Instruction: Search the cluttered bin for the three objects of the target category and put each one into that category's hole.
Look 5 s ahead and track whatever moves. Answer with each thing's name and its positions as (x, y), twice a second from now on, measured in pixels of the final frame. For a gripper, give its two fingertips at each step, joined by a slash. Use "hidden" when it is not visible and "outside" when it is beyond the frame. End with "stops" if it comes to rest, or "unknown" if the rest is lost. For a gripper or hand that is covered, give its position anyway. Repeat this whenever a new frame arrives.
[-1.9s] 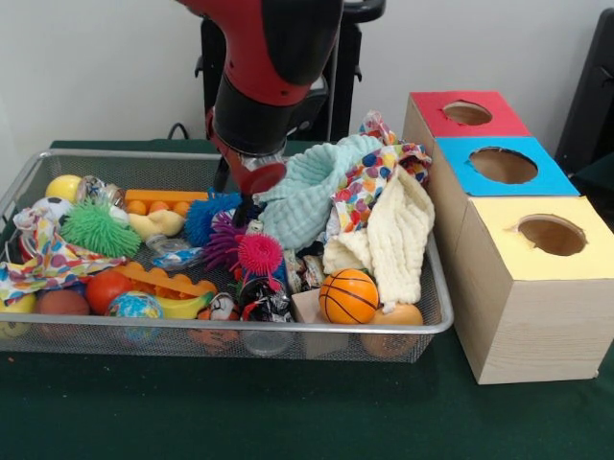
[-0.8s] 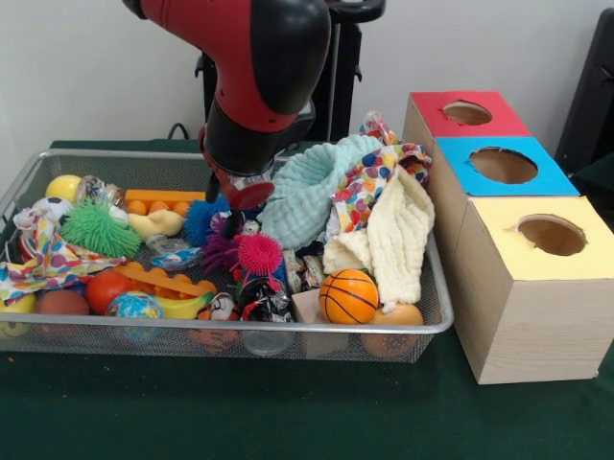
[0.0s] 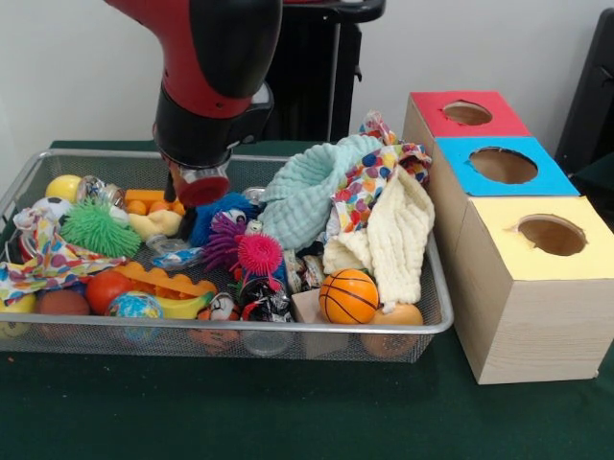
gripper: (178, 227)/(166, 199) (171, 245)/(159, 218) (175, 250)/(163, 223) (177, 271)/(165, 244) (174, 291)/(163, 265) (180, 292)/(169, 266) (200, 277)/(188, 251) (201, 271)/(189, 245) (217, 271)/(204, 246) (237, 267)/(224, 241) (233, 250)/(221, 225)

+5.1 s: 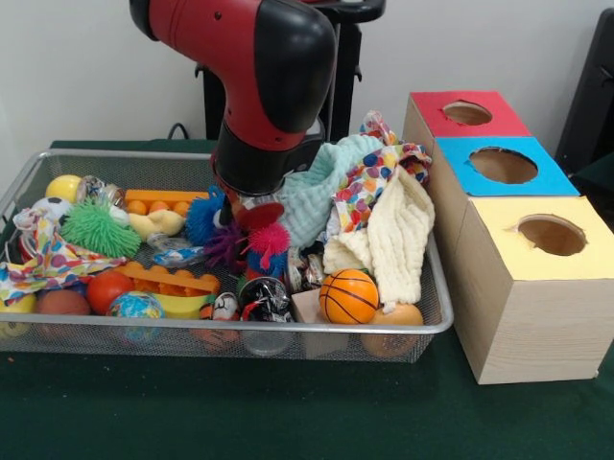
crushed clear plastic bottle: (178, 250) (178, 250) (176, 250) (174, 250) (171, 251) (170, 251) (170, 252) (170, 251) (169, 249) (166, 246) (164, 246)
pink, blue and orange spiky caterpillar: (266, 256) (265, 255) (236, 267) (216, 276) stops
gripper: (234, 248)/(221, 222) (230, 244)/(218, 218) (197, 229)/(186, 203) (168, 226)/(158, 200) (136, 244)/(128, 219) (129, 232)/(121, 207) (143, 238)/(134, 213) (171, 247)/(162, 223) (188, 253)/(177, 228) (191, 261)/(181, 236) (188, 261)/(178, 237)

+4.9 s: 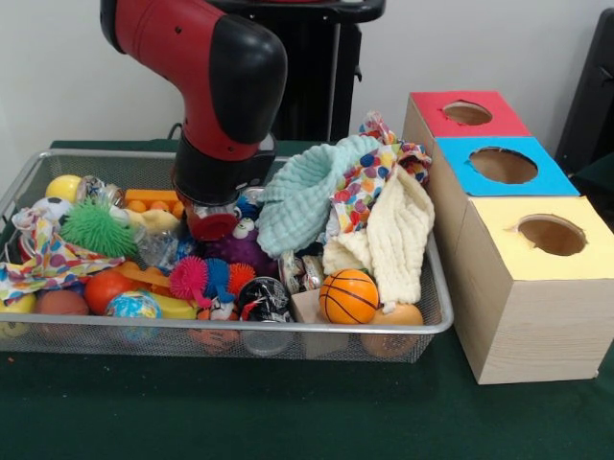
crushed clear plastic bottle: (164, 246) (162, 246) (159, 246) (149, 245) (128, 236) (119, 230) (115, 224) (100, 211) (84, 200) (88, 206) (146, 235)
green spiky puffer toy: (99, 230) (99, 230) (98, 230) (95, 230) (92, 230) (91, 230) (89, 230) (84, 229) (80, 228) (84, 230) (97, 229)
pale yellow plush toy: (152, 220) (151, 220) (149, 220) (145, 219) (135, 209) (136, 209) (137, 211) (139, 215) (139, 217) (139, 215) (142, 213)
gripper: (189, 262)/(179, 238) (186, 259)/(176, 235) (184, 260)/(173, 235) (175, 261)/(165, 236) (153, 252)/(143, 227) (139, 249)/(130, 224) (138, 250)/(128, 225) (128, 243)/(119, 218) (106, 223)/(98, 197) (110, 223)/(101, 197) (139, 226)/(127, 199)

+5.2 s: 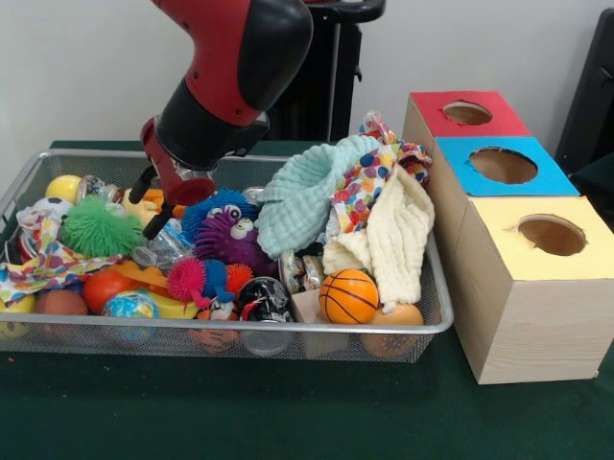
crushed clear plastic bottle: (165, 244) (165, 244) (165, 246) (167, 249) (171, 251) (171, 251) (169, 252) (167, 252) (152, 249) (127, 238) (108, 232)
gripper: (141, 226)/(129, 200) (142, 226)/(130, 200) (140, 241)/(131, 216) (137, 264)/(131, 242) (149, 267)/(142, 245) (161, 264)/(152, 242) (188, 251)/(179, 228) (208, 250)/(197, 227) (186, 262)/(174, 239) (158, 240)/(146, 216) (121, 215)/(109, 189)

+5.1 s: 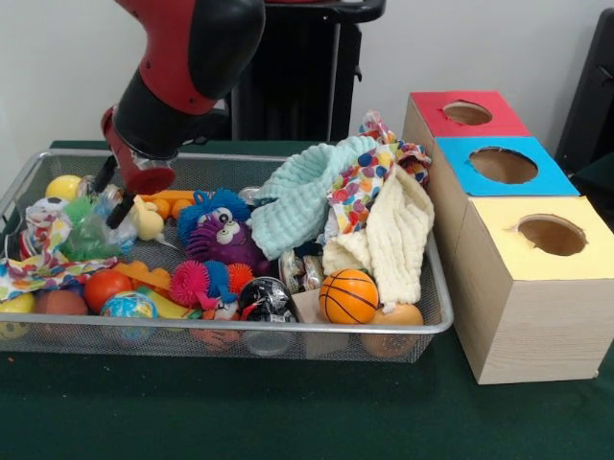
crushed clear plastic bottle: (105, 231) (88, 225) (88, 231) (92, 235) (106, 244) (133, 241) (214, 190) (281, 162) (355, 140) (413, 133) (452, 129)
green spiky puffer toy: (88, 229) (95, 234) (97, 236) (100, 235) stops
gripper: (110, 215)/(98, 188) (73, 218)/(64, 192) (72, 229)/(64, 204) (79, 241)/(72, 218) (107, 247)/(105, 244) (127, 249)/(126, 246) (197, 207)/(194, 203) (287, 152)/(284, 149) (360, 137)/(357, 134) (417, 136)/(415, 133) (455, 130)/(453, 127)

